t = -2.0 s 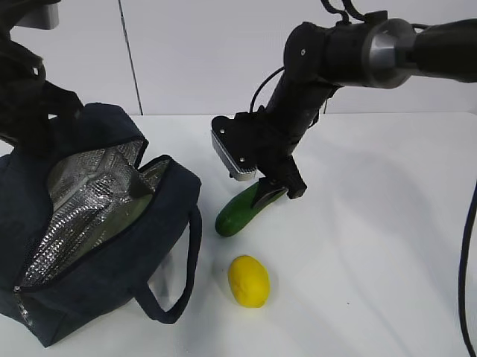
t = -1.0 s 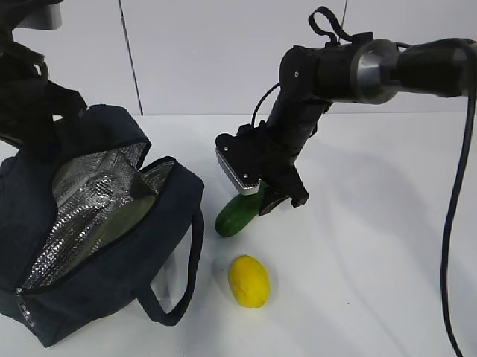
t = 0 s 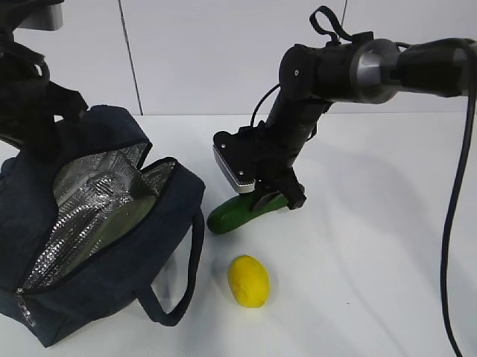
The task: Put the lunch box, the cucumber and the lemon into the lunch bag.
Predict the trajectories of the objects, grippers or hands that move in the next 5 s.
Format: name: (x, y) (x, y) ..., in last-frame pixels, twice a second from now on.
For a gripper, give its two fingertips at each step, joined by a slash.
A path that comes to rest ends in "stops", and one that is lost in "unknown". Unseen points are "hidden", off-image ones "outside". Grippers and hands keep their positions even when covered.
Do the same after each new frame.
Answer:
navy lunch bag: (91, 228) (91, 228) (93, 227) (98, 224) (93, 217) (92, 214) (93, 213) (96, 213) (96, 213) (97, 213) (101, 216)
green cucumber: (252, 210) (252, 211) (263, 207) (274, 171) (288, 141) (252, 139) (205, 135) (181, 134) (188, 158) (177, 212) (137, 210)
robot's left gripper: (50, 152)/(50, 152) (50, 152)/(50, 152) (54, 153)/(54, 153) (65, 145)/(65, 145) (75, 146)/(75, 146) (81, 149)/(81, 149) (85, 145)/(85, 145) (90, 146)/(90, 146) (90, 147)/(90, 147) (90, 147)/(90, 147) (98, 150)/(98, 150)
robot's right gripper: (256, 208)/(247, 194) (256, 209)/(247, 196) (259, 213)/(252, 199) (272, 168)/(271, 154) (279, 131)/(288, 119) (257, 122)/(275, 122) (194, 108)/(213, 118) (181, 108)/(201, 120) (173, 138)/(195, 148) (177, 169)/(201, 177) (126, 169)/(147, 182)

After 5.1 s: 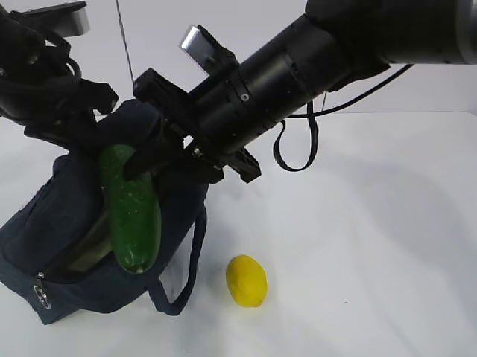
green cucumber: (130, 208) (145, 209) (142, 203) (130, 196) (116, 218) hidden hidden hidden (95, 217) stops
robot's right gripper: (127, 172)/(149, 184) (144, 176)/(164, 187) (144, 177)/(163, 189) (138, 169)/(153, 182) (104, 168)/(134, 188) (90, 200)/(125, 217) (124, 193)/(163, 196) (211, 231)/(248, 225) (229, 249)/(264, 240) (227, 283)/(262, 270) (227, 288)/(261, 275)

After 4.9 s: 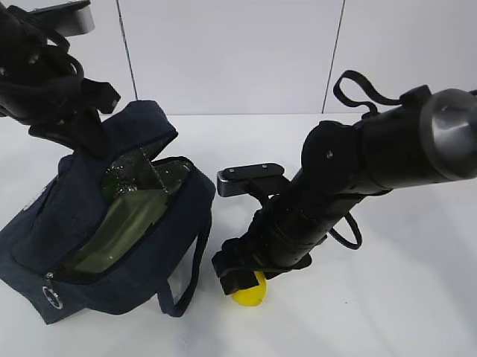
yellow lemon: (247, 281) (232, 282) (222, 276) (222, 273) (221, 272) (220, 273) (220, 273) (220, 273) (219, 274) (217, 275) (212, 267)
robot's right gripper: (227, 288)/(262, 275) (234, 285)/(254, 277) (219, 261)/(236, 255) (226, 249)/(256, 234) (205, 250)/(243, 236) (203, 255)/(242, 245) (205, 259)/(244, 252) (208, 259)/(240, 255) (196, 262)/(231, 257) (200, 281)/(231, 277) (208, 283)/(232, 279)

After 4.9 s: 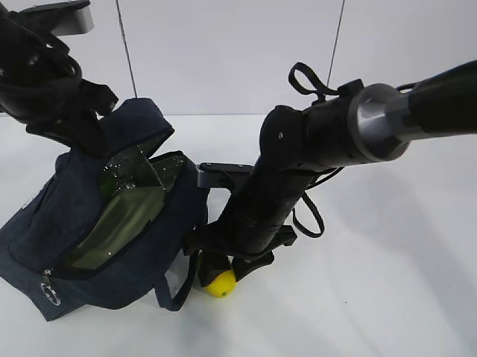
yellow lemon: (215, 273) (191, 238) (167, 203) (143, 170) (133, 173) (110, 204) (97, 221) stops
robot's right gripper: (207, 282)/(231, 278) (228, 261)/(252, 253) (194, 199)/(222, 198) (131, 171)/(157, 180) (123, 180)/(147, 189) (108, 174)/(147, 184) (116, 216)/(150, 219) (169, 209)/(198, 214) (202, 207)/(234, 208) (192, 213)/(221, 227) (203, 248)/(228, 260)

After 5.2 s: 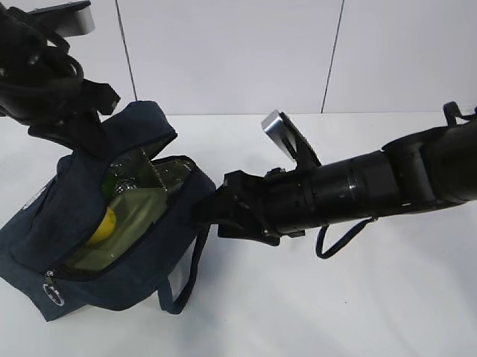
navy lunch bag: (104, 215) (104, 215) (104, 214) (105, 213) (112, 213) (135, 213) (162, 212) (182, 207) (208, 193) (228, 189) (234, 188)
pale green lunch box: (119, 231) (122, 231) (122, 231) (124, 231) (133, 232) (162, 228) (186, 219) (200, 212) (219, 202) (233, 200) (236, 198)
green cucumber: (93, 215) (95, 215) (95, 215) (97, 215) (103, 217) (127, 221) (157, 220) (174, 216) hidden hidden hidden
yellow lemon: (96, 222) (98, 222) (97, 222) (97, 224) (103, 228) (126, 233) (156, 237) (169, 234) hidden hidden hidden
robot's left gripper: (105, 152)/(105, 152) (110, 151)/(110, 151) (110, 151)/(110, 151) (110, 151)/(110, 151) (108, 151)/(108, 151) (109, 151)/(109, 151) (113, 157)/(113, 157) (135, 162)/(135, 162) (168, 155)/(168, 155) (187, 153)/(187, 153) (195, 150)/(195, 150)
robot's right gripper: (193, 220)/(217, 232) (183, 229)/(206, 243) (184, 226)/(191, 231) (188, 229)/(188, 229) (200, 229)/(201, 229) (228, 210)/(228, 210) (252, 183)/(252, 183) (264, 163)/(264, 162) (277, 144)/(278, 144) (281, 132)/(282, 132) (280, 124)/(280, 124)

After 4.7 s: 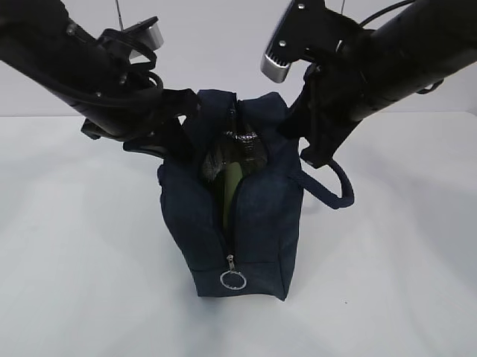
navy lunch bag: (234, 192) (232, 183) (227, 170) (226, 170) (230, 182) stops
pale green lunch box: (238, 202) (233, 193) (228, 181) (228, 179) (232, 186) stops
robot's left gripper: (189, 156)/(189, 156) (197, 147)/(197, 147) (196, 135)/(196, 135) (195, 134)/(195, 134) (179, 143)/(208, 137) (175, 142)/(212, 136) (175, 93)/(211, 94) (150, 95)/(183, 105) (135, 130)/(169, 135) (167, 163)/(197, 165) (182, 177)/(211, 170)
robot's right gripper: (284, 132)/(285, 131) (276, 125)/(276, 125) (268, 115)/(268, 115) (266, 111)/(267, 110) (254, 116)/(272, 95) (256, 97)/(278, 72) (281, 117)/(306, 101) (309, 108)/(336, 98) (292, 178)/(315, 169) (298, 224)/(320, 212) (299, 230)/(321, 215)

